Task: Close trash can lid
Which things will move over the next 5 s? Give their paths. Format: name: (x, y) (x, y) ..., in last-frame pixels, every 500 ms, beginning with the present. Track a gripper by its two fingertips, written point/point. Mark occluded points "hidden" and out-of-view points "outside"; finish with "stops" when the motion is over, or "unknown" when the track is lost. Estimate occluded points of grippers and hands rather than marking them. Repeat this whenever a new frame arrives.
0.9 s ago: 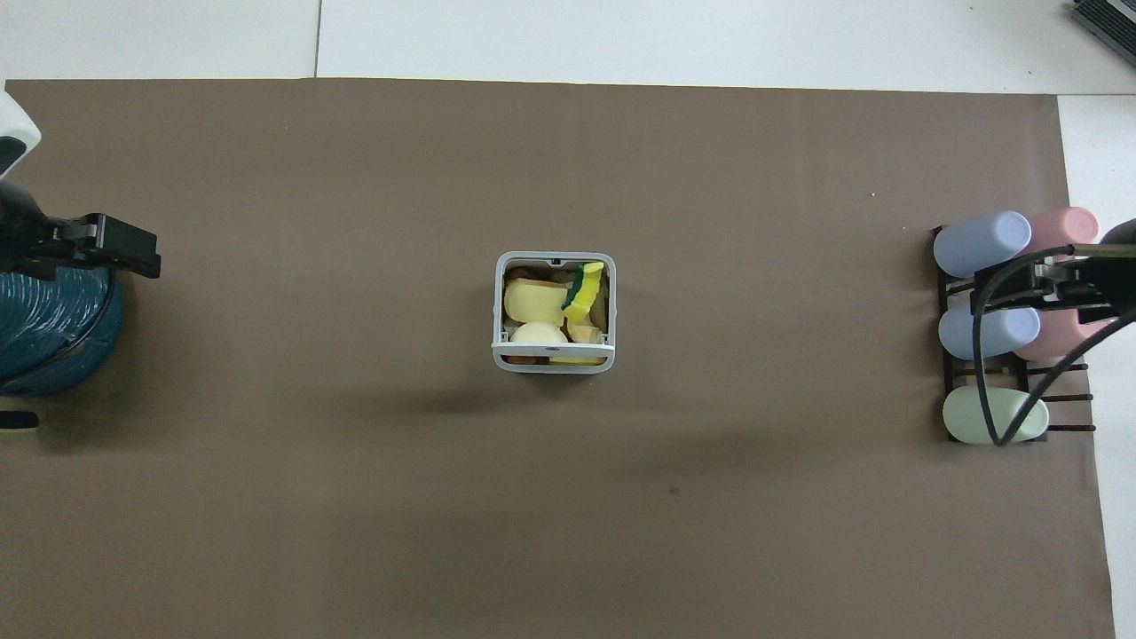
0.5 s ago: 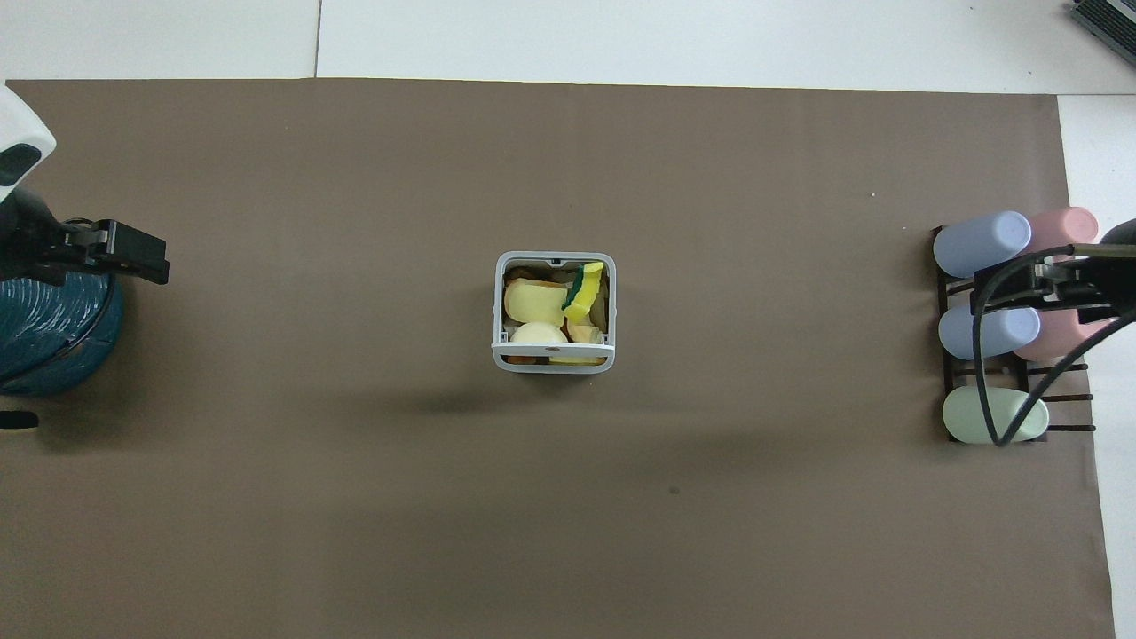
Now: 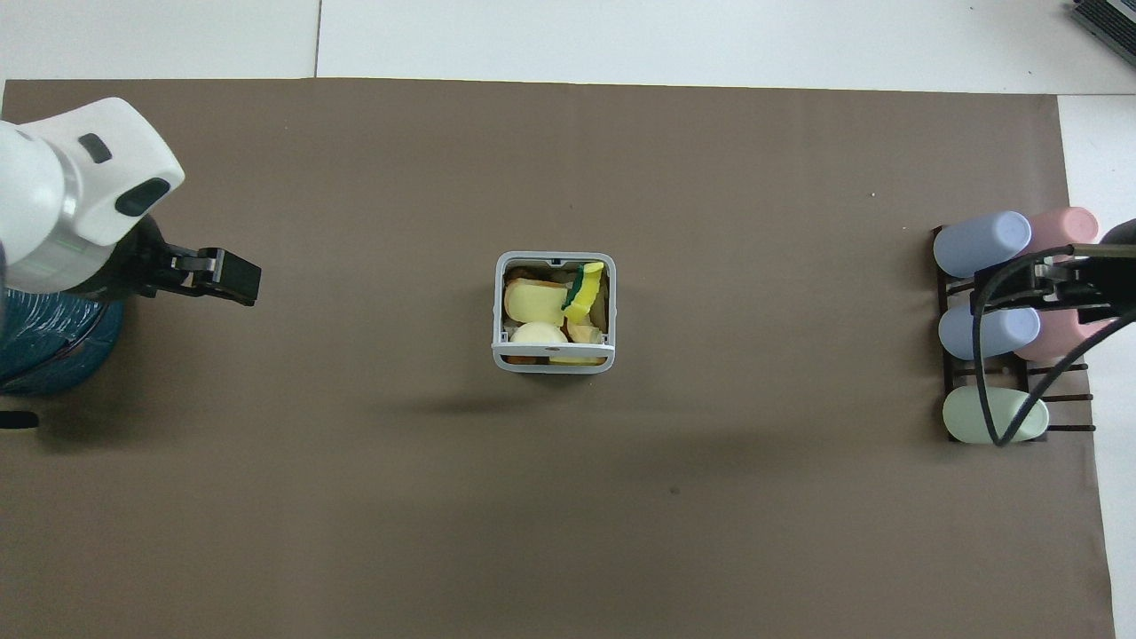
white trash can lid: (554, 353) (554, 353) (554, 353) (554, 353) (554, 329) (554, 314) stops
robot's left gripper: (249, 292)/(157, 286) (375, 362)/(349, 360) (473, 387)/(453, 387) (544, 368)/(534, 369) (555, 314)/(549, 315) (557, 287)/(553, 288) (566, 278)/(562, 279) (567, 275)/(562, 276) (477, 220)/(470, 223) (264, 222)/(255, 224) (99, 251)/(81, 253)

